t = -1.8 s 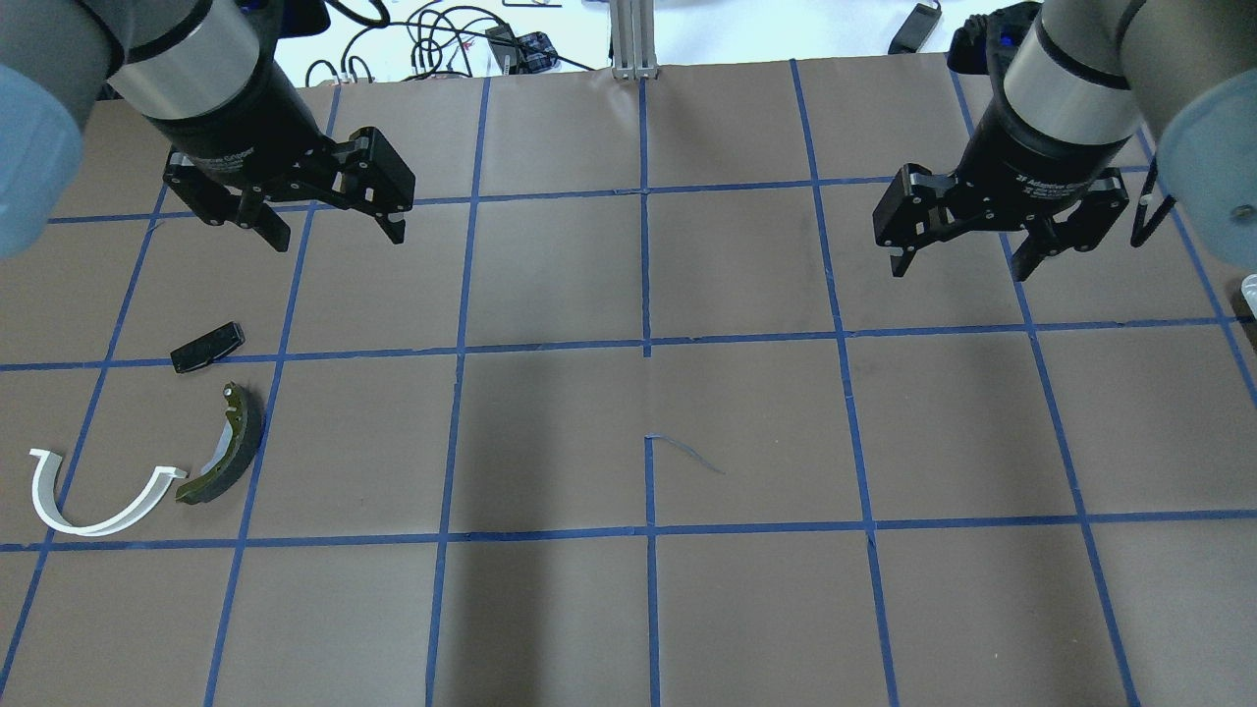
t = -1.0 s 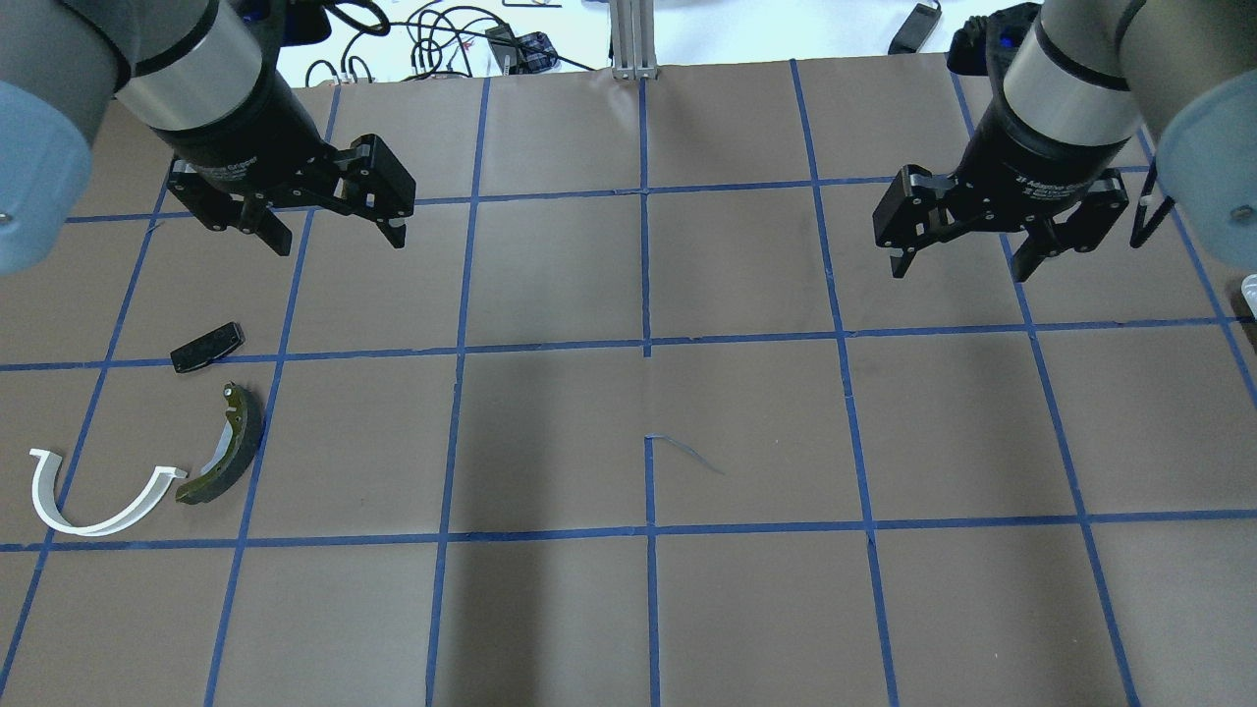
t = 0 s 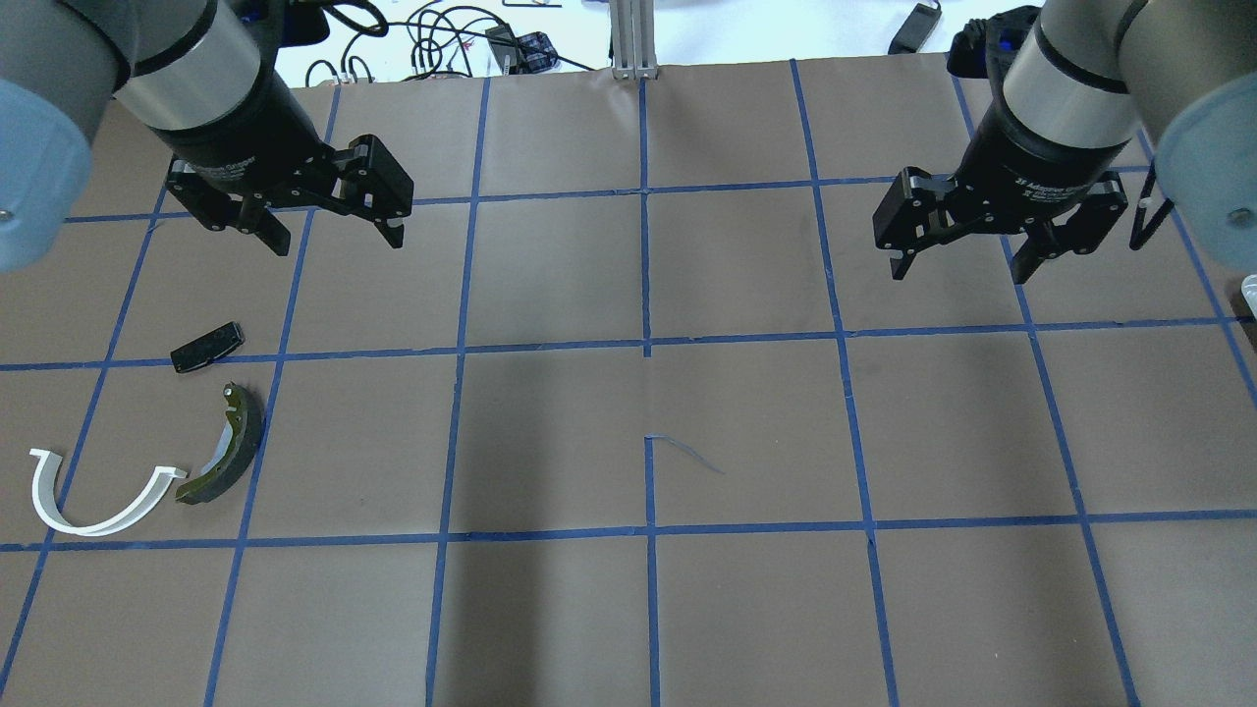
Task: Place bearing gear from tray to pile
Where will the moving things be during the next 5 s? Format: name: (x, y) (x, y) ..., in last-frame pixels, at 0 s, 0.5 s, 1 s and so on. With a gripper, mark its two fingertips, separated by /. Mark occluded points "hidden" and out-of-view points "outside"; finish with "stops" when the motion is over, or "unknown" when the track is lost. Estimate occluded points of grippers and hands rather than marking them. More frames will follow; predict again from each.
robot's left gripper: (292, 246)/(397, 238) (288, 242)/(393, 234) (287, 244)/(391, 236) (288, 246)/(392, 237) (281, 227)/(386, 218) (274, 214)/(378, 205) stops
robot's right gripper: (899, 271)/(1011, 275) (911, 270)/(1020, 275) (1013, 253)/(1120, 249) (1175, 248)/outside outside outside outside outside outside outside outside

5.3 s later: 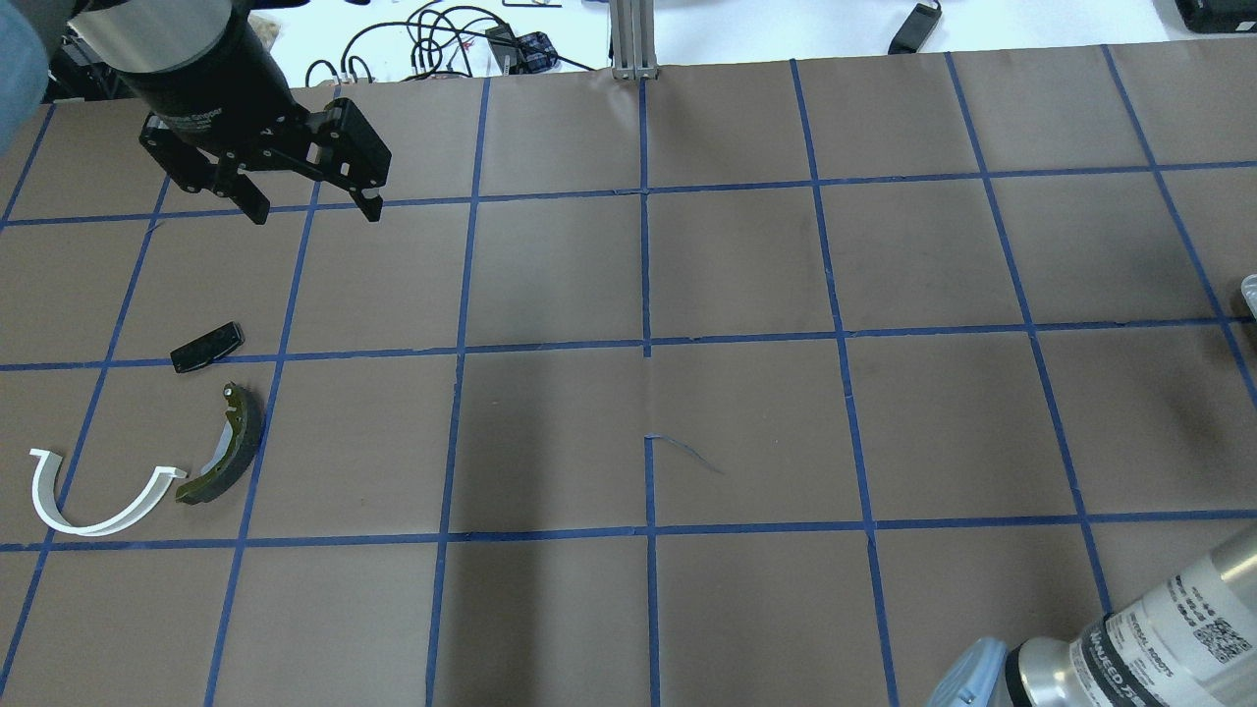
small black bearing gear: hidden hidden hidden hidden (1021, 237) (812, 270) (703, 330) (629, 389) (617, 399) stops
robot's left gripper: (270, 215)/(374, 212) (271, 215)/(374, 212) (270, 216)/(374, 212) (269, 214)/(373, 211) (270, 215)/(374, 211) (269, 214)/(373, 211) (268, 213)/(372, 210) (267, 211)/(371, 207) (271, 210)/(375, 207) (314, 272)/(406, 268) (398, 342)/(473, 338)
robot's right gripper: outside outside outside outside (1016, 229)/(1033, 225) (793, 266)/(811, 265) (664, 332)/(683, 332) (619, 388)/(638, 389) (595, 398)/(624, 400) (615, 350)/(673, 354) (797, 281)/(862, 282)

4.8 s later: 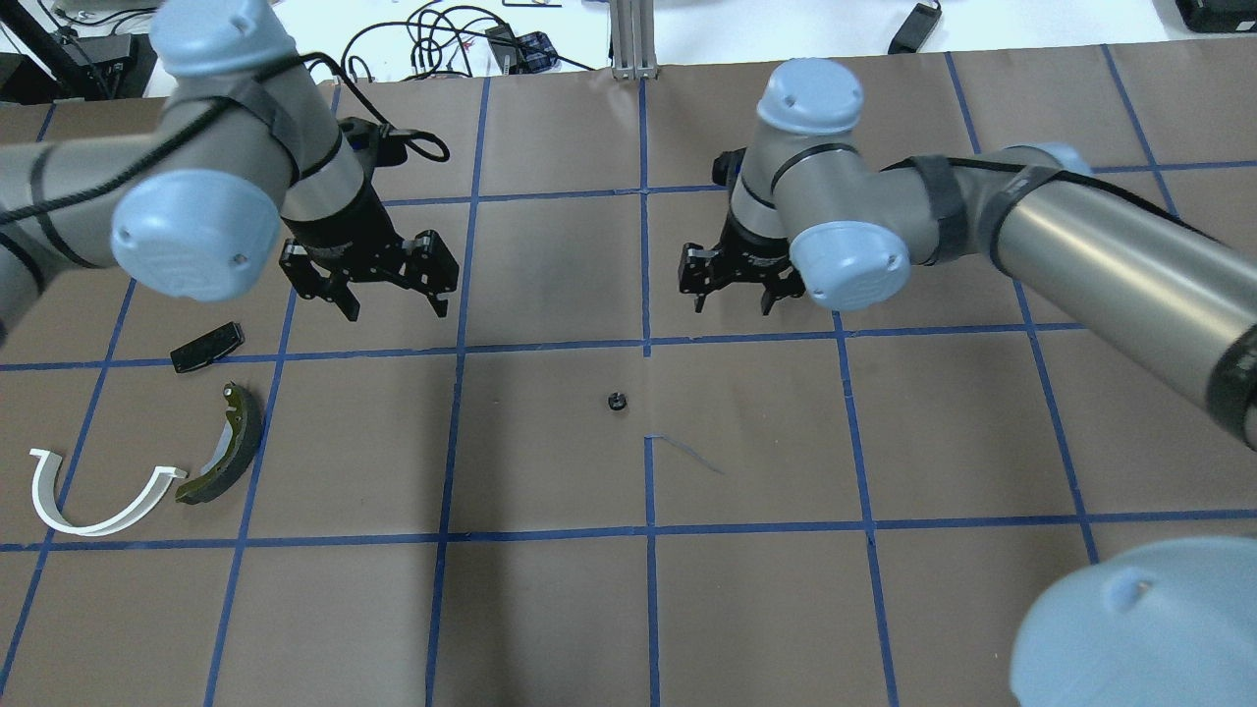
small black bearing gear: (617, 401) (617, 401) (617, 401) (617, 401) (617, 403) (593, 372) (500, 356) (355, 371) (216, 386) (157, 400) (149, 415)
small black bearing gear: hidden hidden hidden hidden hidden hidden hidden hidden hidden (1151, 302) (1022, 328)
robot's left gripper: (360, 313)/(441, 308) (463, 374)/(535, 368) (560, 397)/(630, 388) (580, 404)/(647, 398) (601, 406)/(632, 403) (605, 370)/(623, 368) (514, 335)/(533, 332) (364, 342)/(384, 342) (207, 384)/(225, 386) (130, 403)/(148, 405) (108, 397)/(160, 404)
robot's right gripper: (706, 305)/(768, 308) (948, 270)/(1014, 266) (1172, 301)/(1237, 289) outside outside outside outside outside outside (1134, 304)/(1152, 304) (896, 318)/(914, 321)

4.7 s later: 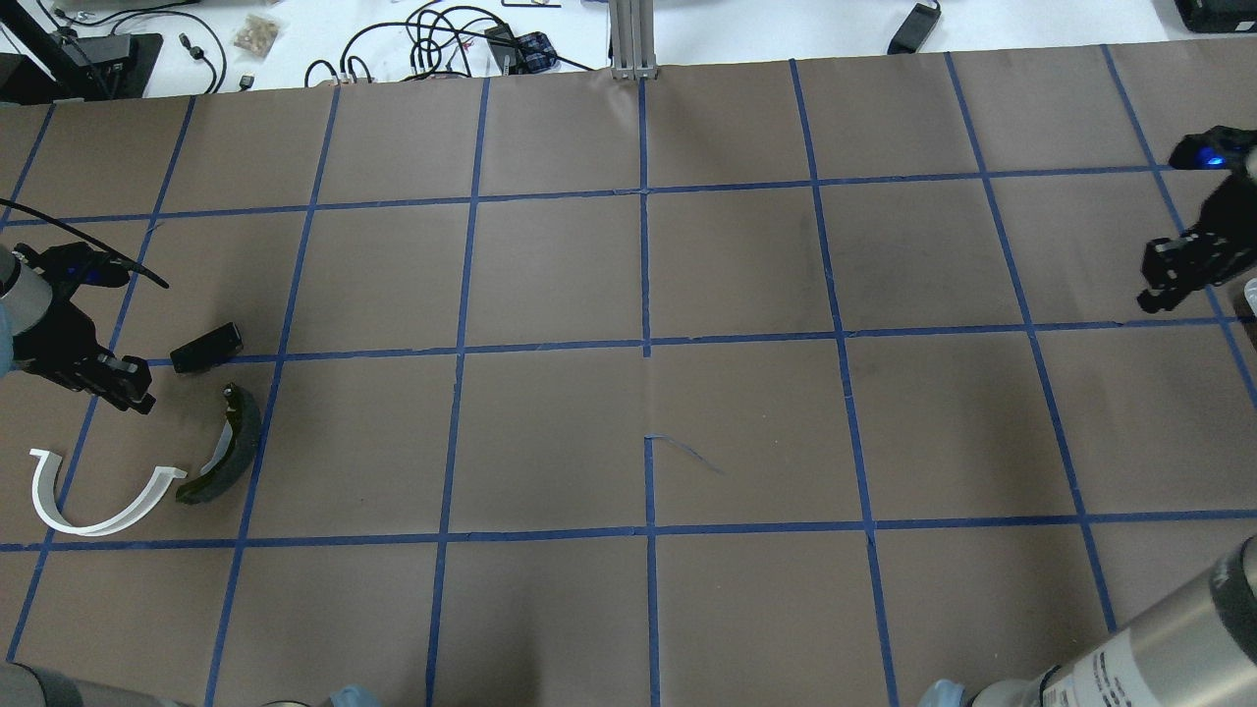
small black bearing gear: (139, 405) (153, 419) (167, 433) (180, 448) (181, 448) (181, 448) (181, 448) hidden hidden hidden hidden
small black bearing gear: (1151, 302) (966, 339) (780, 376) (595, 412) (593, 412) (593, 412) (593, 412) (593, 412) (593, 412) (593, 412) (556, 396)
robot's left gripper: (126, 404)/(148, 407) (107, 388)/(170, 397) (180, 357)/(251, 367) (243, 325)/(323, 327) (304, 268)/(398, 259) (331, 263)/(431, 254) (427, 306)/(514, 298) (532, 393)/(607, 384) (553, 417)/(622, 409) (570, 418)/(616, 413) (581, 404)/(599, 401)
robot's right gripper: (1059, 309)/(1077, 310) (819, 326)/(838, 329) (655, 375)/(673, 380) (590, 402)/(613, 409) (594, 359)/(661, 381) (696, 309)/(769, 327) (847, 290)/(937, 304) (901, 255)/(1009, 270) (907, 242)/(1017, 256) (921, 244)/(1035, 255) (923, 235)/(1036, 245)

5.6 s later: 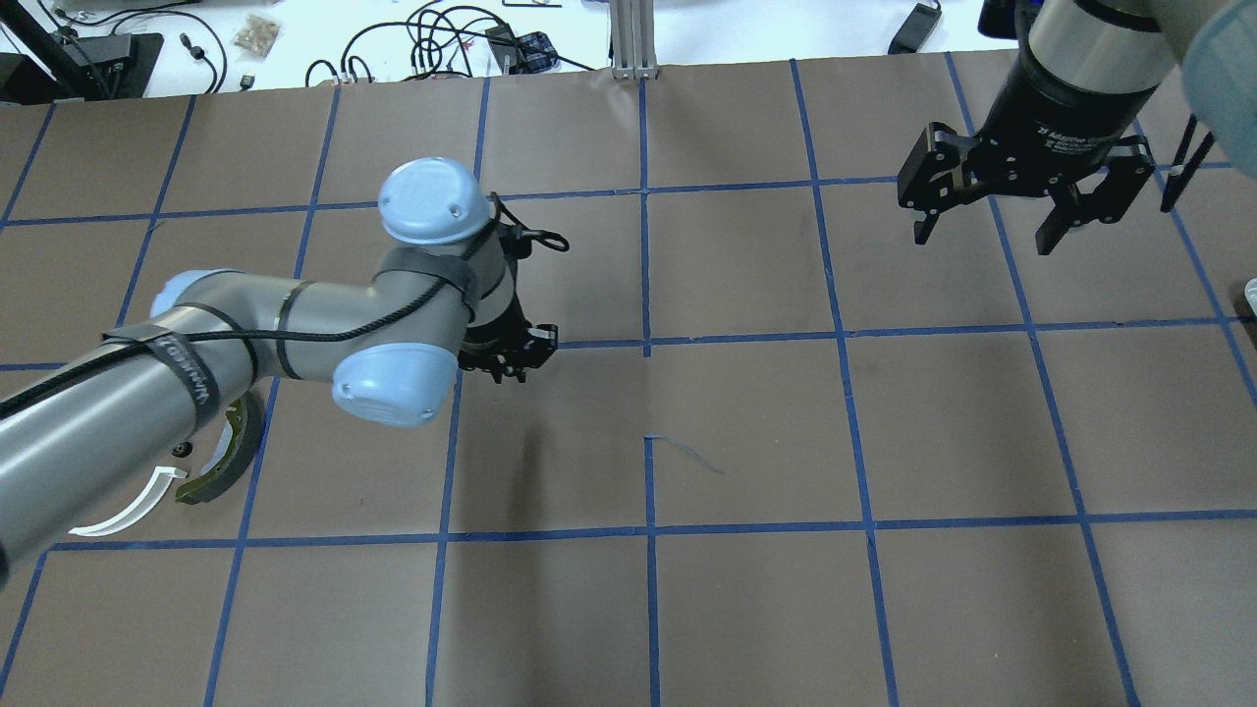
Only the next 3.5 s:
small black bearing gear: (509, 375) (286, 398) (157, 429) (130, 440) (159, 448) stops
robot's left gripper: (440, 371)/(458, 371) (254, 403)/(272, 406) (143, 425)/(160, 429) (120, 438)/(136, 442) (105, 436)/(149, 445) (91, 387)/(159, 401) (142, 321)/(230, 326) (244, 307)/(351, 310)

